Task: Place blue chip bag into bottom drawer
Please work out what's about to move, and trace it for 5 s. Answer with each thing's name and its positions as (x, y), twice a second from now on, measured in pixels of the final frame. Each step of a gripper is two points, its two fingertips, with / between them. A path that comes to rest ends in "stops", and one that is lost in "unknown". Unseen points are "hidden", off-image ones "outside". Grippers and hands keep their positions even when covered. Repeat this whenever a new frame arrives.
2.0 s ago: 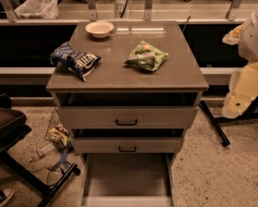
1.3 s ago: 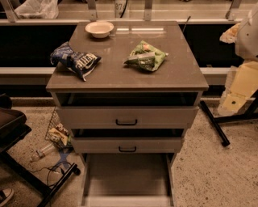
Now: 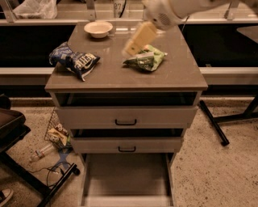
blue chip bag: (74, 61) (75, 61) (75, 61) (75, 61) (75, 61) (73, 62) (70, 62) (67, 61) (67, 60) (69, 56) (78, 46)
robot gripper: (128, 53)/(144, 3) (121, 52)/(137, 3) (104, 56)/(119, 11) (84, 63)/(95, 24) (71, 71)/(82, 36) (66, 74)/(75, 45) (64, 72)/(70, 52) (63, 69)/(67, 56) (62, 67)/(65, 57) (64, 63)/(68, 53) (73, 54)/(77, 44)

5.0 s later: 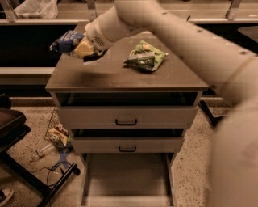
blue chip bag: (78, 46) (101, 62) (123, 86) (139, 111) (145, 127) (148, 140) (148, 147) (146, 161) (145, 171) (144, 177) (142, 177)
robot gripper: (73, 54)/(77, 44) (95, 69)/(102, 57) (118, 93)/(124, 80) (134, 117)/(141, 105) (139, 133)/(146, 121) (143, 146)/(150, 134) (143, 153)/(150, 142) (141, 167)/(147, 156) (140, 176)/(145, 166) (139, 182)/(144, 172) (137, 182)/(143, 173)

